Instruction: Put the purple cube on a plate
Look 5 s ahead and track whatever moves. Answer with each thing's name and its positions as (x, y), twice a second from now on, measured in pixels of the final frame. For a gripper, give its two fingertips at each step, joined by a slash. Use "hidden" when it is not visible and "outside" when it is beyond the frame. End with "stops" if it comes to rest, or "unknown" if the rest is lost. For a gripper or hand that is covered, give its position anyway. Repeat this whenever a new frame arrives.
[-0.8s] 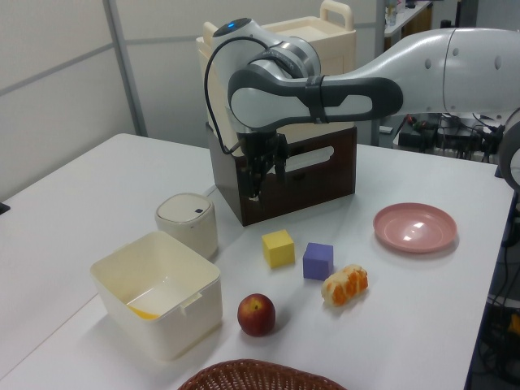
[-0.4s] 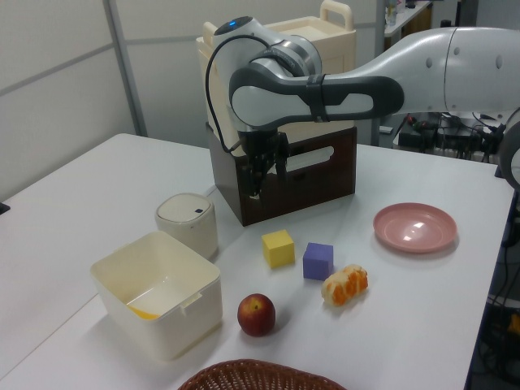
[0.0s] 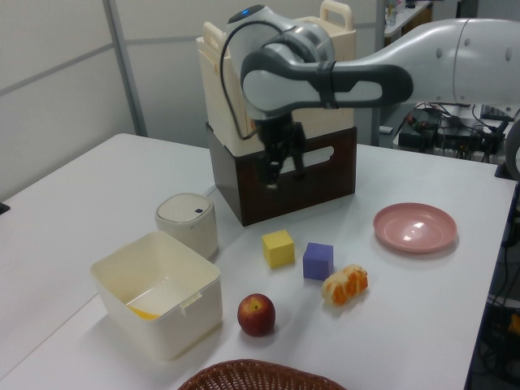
purple cube: (318, 262) (318, 262) (318, 262) (318, 262) (317, 262) (317, 262) (316, 264) (339, 230) (381, 204) (403, 200) (408, 210)
gripper: (300, 170)/(280, 194) (333, 174)/(316, 196) (341, 203)/(327, 226) (333, 229)/(321, 253) (329, 243)/(318, 267) (324, 248)/(313, 272) (320, 253)/(311, 272) (332, 224)/(325, 238) (385, 193)/(379, 207) (414, 188)/(408, 200) (407, 188)/(398, 206)

